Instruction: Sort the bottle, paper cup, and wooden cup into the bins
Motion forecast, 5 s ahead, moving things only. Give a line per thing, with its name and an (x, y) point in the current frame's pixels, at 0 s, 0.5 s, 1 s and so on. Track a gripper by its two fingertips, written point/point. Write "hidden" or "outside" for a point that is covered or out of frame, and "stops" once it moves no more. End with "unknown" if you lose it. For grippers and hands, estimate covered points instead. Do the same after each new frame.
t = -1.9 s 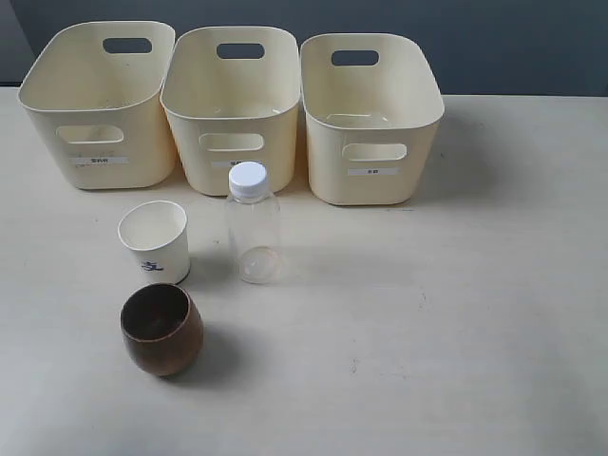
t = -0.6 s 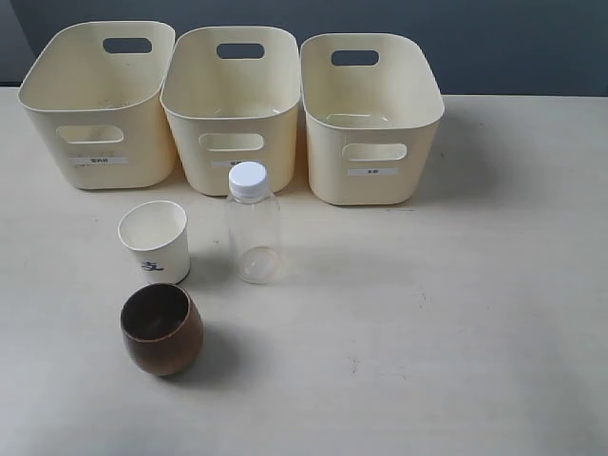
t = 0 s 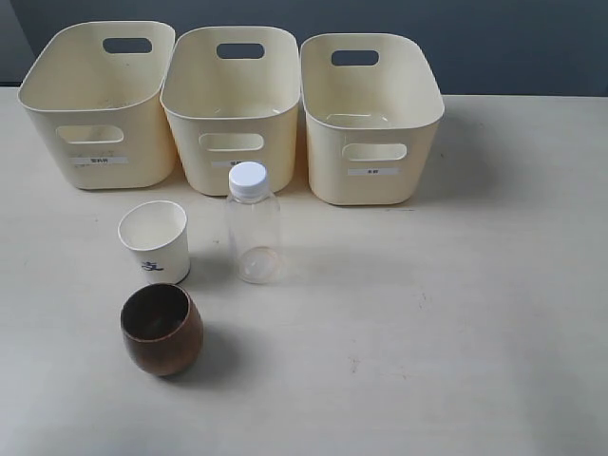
clear plastic bottle with white cap: (254, 224) (254, 224) (254, 224) (254, 224) (254, 224) (254, 224) (254, 224) (254, 223) (253, 216) (253, 210) (156, 117)
black robot gripper: outside outside outside outside (382, 139)/(383, 93) (332, 168)/(335, 125) (281, 197)/(287, 157) (241, 218)/(249, 182) (240, 209)/(250, 180) (239, 199)/(251, 179) (135, 116)/(150, 90)

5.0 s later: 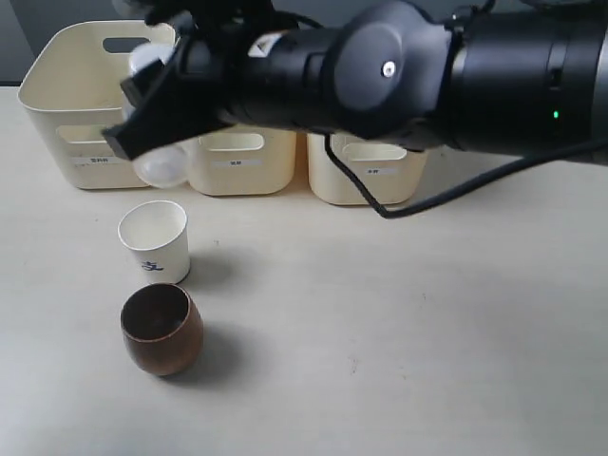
clear plastic bottle with white cap: (156, 117) (64, 30) (98, 54) (109, 72) (116, 84) (116, 84) (106, 108) (99, 123) stops
black robot gripper: (135, 116)/(150, 90) (36, 21)/(62, 3) (85, 57)/(105, 40) (97, 74)/(115, 56) (105, 85)/(122, 66) (105, 85)/(122, 66) (101, 90)/(127, 63) (115, 121)/(145, 90) (134, 174)/(163, 142) (142, 224)/(169, 189) (149, 256)/(175, 219)

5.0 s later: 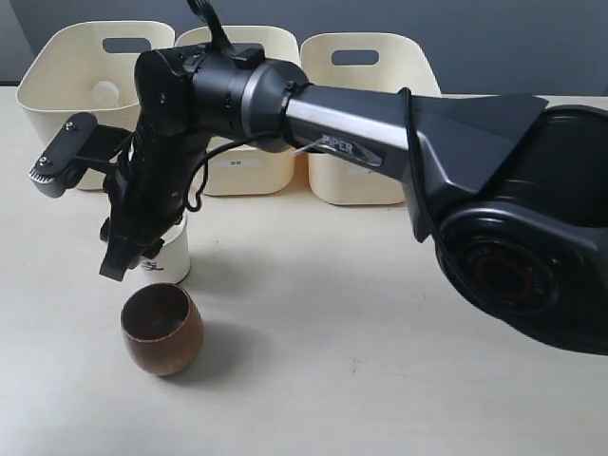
white paper cup: (156, 242) (154, 231) (143, 126) (190, 48) (217, 74) (227, 110) (225, 129) (224, 133) (224, 133) hidden hidden
black robot gripper: (149, 256)/(175, 219) (150, 240)/(168, 211) (135, 136)/(159, 109) (181, 59)/(205, 33) (208, 83)/(231, 58) (219, 112)/(243, 85) (219, 118)/(250, 84) (125, 169)/(166, 129) (100, 261)/(146, 215) (122, 344)/(170, 291) (141, 375)/(181, 313)

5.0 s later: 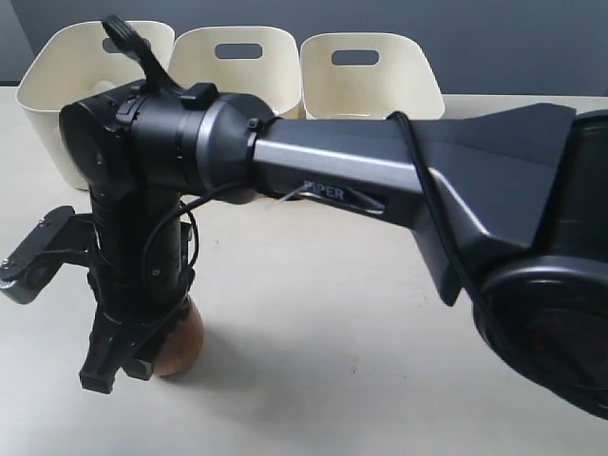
brown wooden cup: (162, 329) (171, 316) (221, 121) (350, 50) (374, 59) (354, 94) (342, 109) (341, 122) (337, 125) stops
black robot gripper: (141, 375)/(181, 313) (158, 351)/(186, 296) (204, 152)/(242, 103) (331, 69)/(368, 44) (357, 71)/(392, 53) (339, 105)/(370, 86) (334, 113)/(363, 92) (361, 65)/(384, 49) (457, 47)/(484, 29) (548, 115)/(562, 82) (602, 182)/(600, 148)

